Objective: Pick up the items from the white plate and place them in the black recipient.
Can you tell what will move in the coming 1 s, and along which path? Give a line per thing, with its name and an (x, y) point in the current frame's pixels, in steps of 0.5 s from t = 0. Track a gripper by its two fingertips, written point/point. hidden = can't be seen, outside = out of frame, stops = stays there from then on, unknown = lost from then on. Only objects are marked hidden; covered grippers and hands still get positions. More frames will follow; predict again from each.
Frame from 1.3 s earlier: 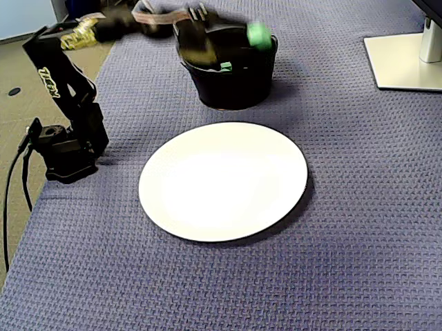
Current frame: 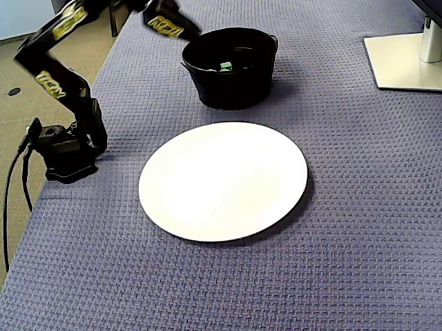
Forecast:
gripper: (208, 41)/(207, 34) (172, 135)/(172, 134) (140, 155)/(141, 153)

